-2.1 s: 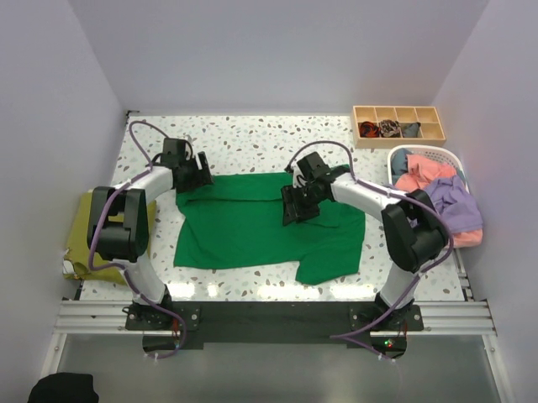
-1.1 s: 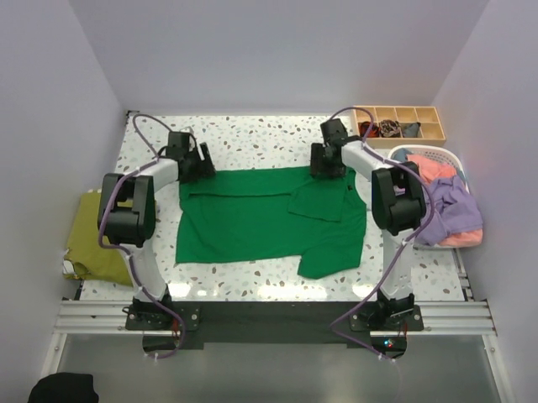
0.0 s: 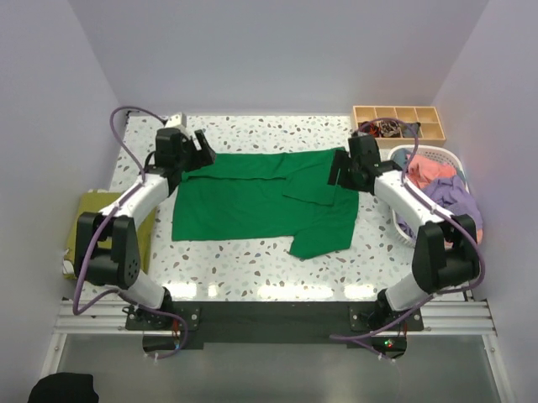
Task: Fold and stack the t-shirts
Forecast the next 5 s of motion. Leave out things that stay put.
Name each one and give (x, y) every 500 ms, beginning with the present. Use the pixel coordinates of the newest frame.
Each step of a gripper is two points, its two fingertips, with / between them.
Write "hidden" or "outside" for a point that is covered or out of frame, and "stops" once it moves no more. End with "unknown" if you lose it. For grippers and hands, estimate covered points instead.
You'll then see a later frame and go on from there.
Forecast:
robot's left gripper: (194, 160)/(215, 154) (198, 208)/(218, 203) (196, 213)/(216, 207) (196, 215)/(215, 208) (196, 214)/(216, 208) (197, 214)/(217, 208) (199, 212)/(219, 206) (197, 214)/(217, 208) (192, 217)/(213, 211) stops
robot's right gripper: (330, 182)/(350, 186) (331, 229)/(349, 236) (323, 241)/(340, 249) (328, 248)/(334, 251) (323, 223)/(324, 223) (304, 201)/(314, 203) (317, 202)/(331, 205) (317, 217)/(328, 219) (321, 218)/(321, 218) (323, 219)/(326, 219) (319, 221)/(328, 222)

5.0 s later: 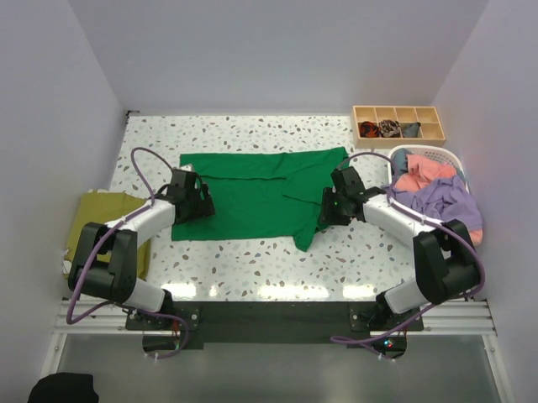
green t-shirt: (261, 195) (262, 195) (262, 195) (264, 196) (264, 196) (265, 194) (265, 193) (265, 192) (265, 187) (266, 184) (267, 182)
robot's left gripper: (191, 217)/(212, 211) (191, 218)/(212, 212) (187, 216)/(209, 210) (182, 232)/(204, 223) (166, 241)/(186, 227) (174, 237)/(181, 232) (178, 233)/(178, 233) (172, 225)/(172, 225) (172, 219)/(172, 219) (174, 199)/(174, 199) (167, 197)/(184, 186)
robot's right gripper: (319, 221)/(328, 222) (323, 225)/(323, 225) (328, 220)/(328, 220) (336, 219)/(336, 219) (338, 219)/(338, 219) (340, 217)/(340, 217) (347, 213)/(347, 213) (347, 213)/(347, 213) (349, 201)/(349, 201) (344, 187)/(344, 187) (336, 180)/(347, 181)

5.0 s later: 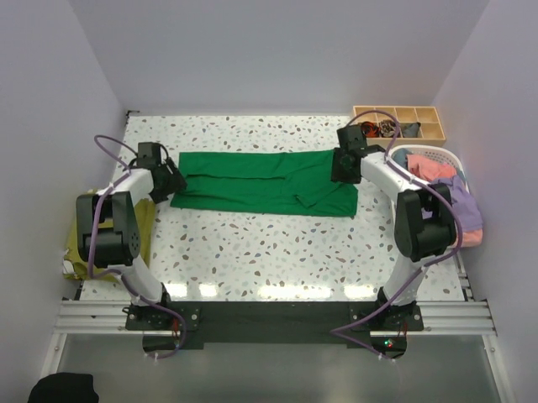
robot's left gripper: (168, 198)/(184, 187) (175, 178)/(191, 168) (199, 184)/(214, 175) (191, 196)/(207, 187) stops
robot's right gripper: (336, 180)/(347, 181) (338, 169)/(353, 171) (315, 188)/(327, 192) (300, 197)/(312, 200) (298, 204)/(310, 209) (302, 205)/(305, 206) (301, 183)/(301, 183) (292, 171)/(304, 173) (302, 192)/(313, 195) (297, 195)/(308, 198) (296, 198)/(306, 201)

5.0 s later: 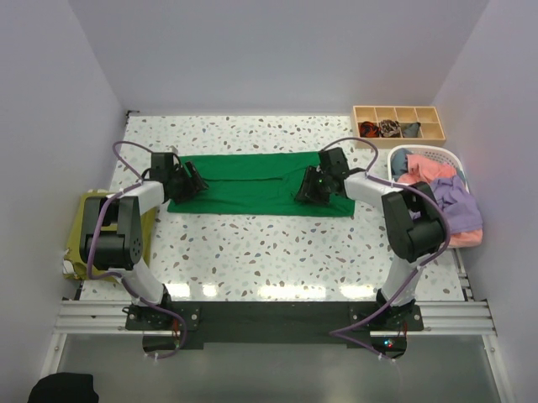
green t-shirt: (265, 184) (265, 184) (265, 184) (265, 184) (264, 183) (264, 183) (264, 182) (264, 184) (262, 191) (256, 200) (252, 199)
robot's left gripper: (192, 196)/(208, 187) (192, 196)/(208, 187) (192, 196)/(208, 187) (193, 195)/(209, 187) (186, 198)/(203, 188) (179, 211)/(197, 201) (195, 173)/(211, 164) (205, 195)/(220, 187) (230, 234)/(246, 230) (242, 160)/(261, 160) (277, 160)/(289, 160)
robot's right gripper: (296, 198)/(306, 202) (301, 202)/(301, 202) (301, 188)/(301, 188) (289, 169)/(298, 170) (305, 166)/(322, 167) (317, 172)/(333, 174) (314, 178)/(330, 180) (308, 164)/(323, 166) (279, 145)/(293, 148) (286, 134)/(298, 137) (272, 191)/(286, 189)

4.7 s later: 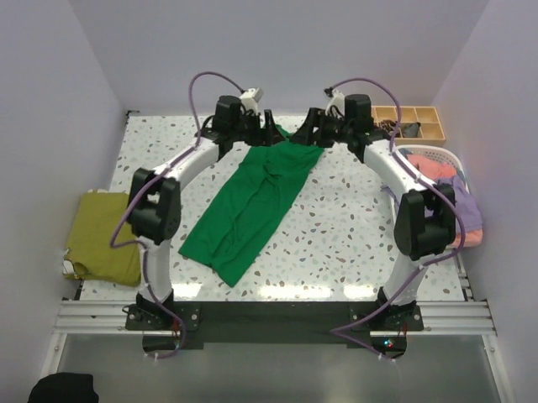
green t-shirt: (255, 201) (249, 198) (244, 194) (246, 192) (252, 192) stops
robot's left gripper: (268, 138)/(284, 139) (272, 158)/(286, 159) (256, 146)/(271, 146) (253, 143)/(268, 143) (245, 145)/(261, 143) (251, 108)/(266, 108) (251, 142)/(264, 141) (242, 156)/(256, 154) (230, 162)/(247, 161) (212, 210)/(230, 206) (207, 236)/(224, 230)
robot's right gripper: (290, 140)/(303, 141) (274, 214)/(288, 212) (248, 236)/(261, 233) (246, 241)/(260, 238) (268, 237)/(286, 232) (301, 199)/(321, 198) (303, 203)/(324, 201) (303, 206)/(324, 205) (303, 212)/(323, 210) (292, 231)/(308, 231) (290, 247)/(305, 247)

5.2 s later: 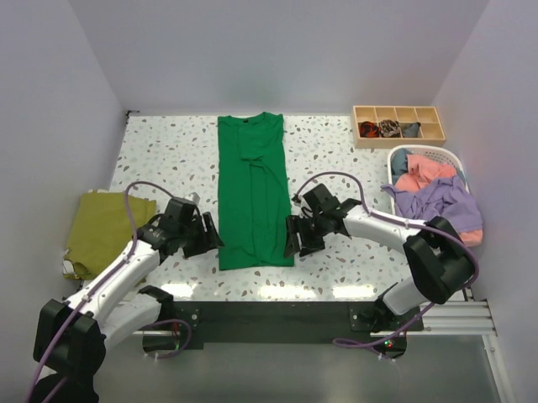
green t-shirt: (255, 192) (255, 192) (255, 192) (254, 191) (253, 182) (253, 172) (252, 165) stops
robot's left gripper: (206, 250)/(223, 245) (209, 263)/(224, 258) (216, 265)/(229, 261) (223, 262)/(223, 262) (226, 237)/(226, 237) (225, 206)/(225, 206) (226, 177)/(226, 177) (207, 174)/(223, 170) (227, 180)/(241, 178) (234, 185)/(247, 182) (234, 172)/(247, 169)
robot's right gripper: (285, 255)/(299, 255) (286, 254)/(301, 254) (284, 255)/(296, 256) (286, 257)/(286, 257) (285, 236)/(285, 236) (286, 203)/(286, 203) (278, 178)/(278, 178) (280, 170)/(292, 170) (260, 191)/(271, 190) (256, 184)/(267, 184) (264, 171)/(275, 170)

